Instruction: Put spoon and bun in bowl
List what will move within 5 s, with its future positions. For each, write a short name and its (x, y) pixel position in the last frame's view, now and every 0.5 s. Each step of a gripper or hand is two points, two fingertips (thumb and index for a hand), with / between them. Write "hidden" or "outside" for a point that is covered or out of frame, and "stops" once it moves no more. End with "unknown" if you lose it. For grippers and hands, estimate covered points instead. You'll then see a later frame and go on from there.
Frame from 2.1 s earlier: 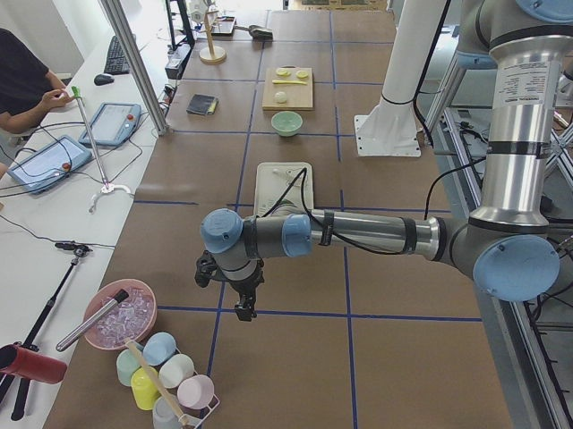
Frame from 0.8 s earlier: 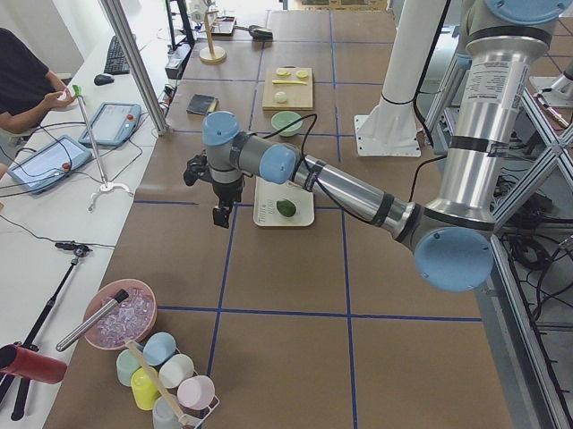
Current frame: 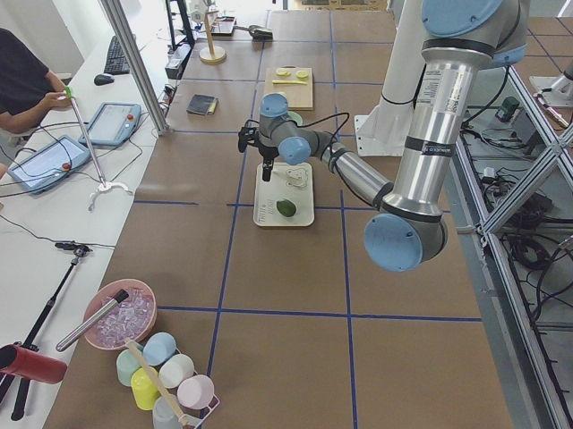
white spoon: (283, 174) (283, 174) (283, 175) (283, 176) (282, 176) (281, 175) (280, 174) (279, 158) (277, 140) (274, 123) (270, 110)
hand on the left: (64, 93)/(71, 99) (65, 92)/(76, 96) (71, 89)/(81, 93) (78, 85)/(87, 90) (77, 84)/(86, 90) (66, 88)/(75, 94) (59, 90)/(69, 97) (59, 90)/(69, 96) (60, 90)/(69, 96) (60, 89)/(68, 95) (56, 81)/(64, 87)
robot's left gripper: (268, 180)/(271, 160) (284, 180)/(285, 162) (283, 182)/(284, 166) (283, 187)/(285, 171) (283, 188)/(285, 172) (284, 185)/(285, 171) (284, 177)/(284, 173) (285, 172)/(285, 170) (284, 153)/(284, 152) (280, 125)/(280, 124) (276, 109)/(275, 108)
robot's right gripper: (277, 6)/(278, 2) (272, 15)/(275, 12) (271, 19)/(274, 16) (270, 20)/(273, 17) (269, 20)/(272, 17) (269, 20)/(272, 17) (268, 20)/(272, 17) (268, 20)/(272, 17) (264, 30)/(269, 26) (264, 49)/(268, 43) (270, 71)/(274, 64)

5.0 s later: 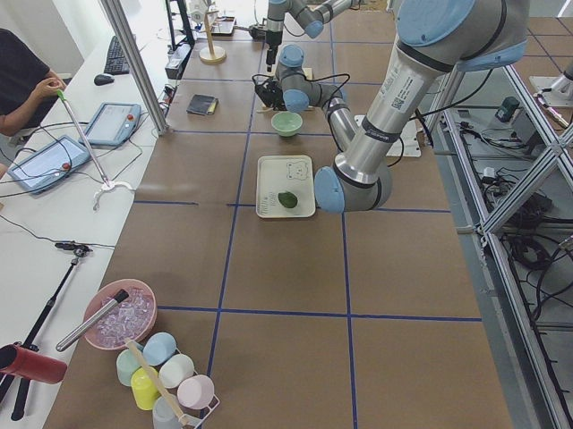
white spoon: (270, 110) (271, 116) (271, 122) (276, 123) (278, 123) (278, 123) (278, 123) (278, 123) (278, 123) (278, 123) hidden
hand on the left: (56, 80)/(64, 87) (56, 87)/(62, 90) (56, 93)/(60, 94) (55, 97)/(58, 95) (55, 97)/(58, 96) outside outside outside outside outside outside
robot's left gripper: (276, 109)/(275, 108) (271, 112)/(270, 111) (275, 117)/(274, 115) (283, 120)/(276, 108) (287, 119)/(277, 101) (285, 119)/(275, 101) (286, 116)/(276, 97) (277, 121)/(270, 101) (266, 134)/(260, 113) (261, 149)/(258, 129) (259, 160)/(257, 140)
robot's right gripper: (270, 72)/(274, 64) (278, 85)/(281, 77) (282, 93)/(285, 85) (283, 95)/(286, 87) (279, 99)/(282, 90) (279, 99)/(281, 93) (277, 95)/(277, 94) (272, 94)/(273, 93) (281, 105)/(281, 105) (285, 114)/(285, 114) (281, 114)/(283, 109)

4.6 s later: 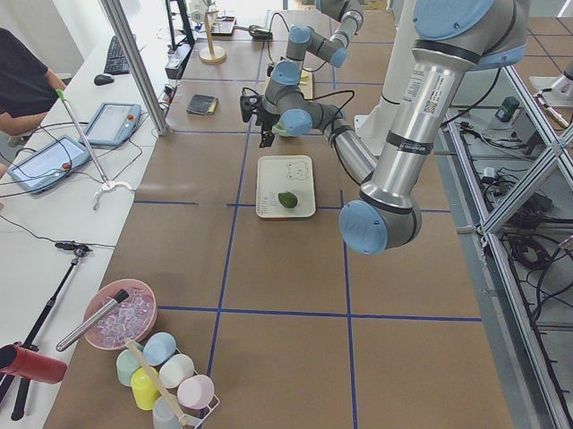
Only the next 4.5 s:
robot's left gripper: (260, 151)/(257, 131) (257, 161)/(256, 141) (246, 180)/(249, 159) (233, 222)/(242, 199) (224, 274)/(238, 248) (226, 296)/(241, 267) (235, 313)/(247, 282) (248, 322)/(257, 290) (246, 321)/(255, 288) (245, 319)/(253, 287)
robot's right gripper: (285, 115)/(285, 114) (279, 113)/(282, 107) (269, 95)/(273, 89) (265, 67)/(266, 58) (266, 39)/(265, 31) (273, 18)/(271, 10) (281, 11)/(279, 4) stops

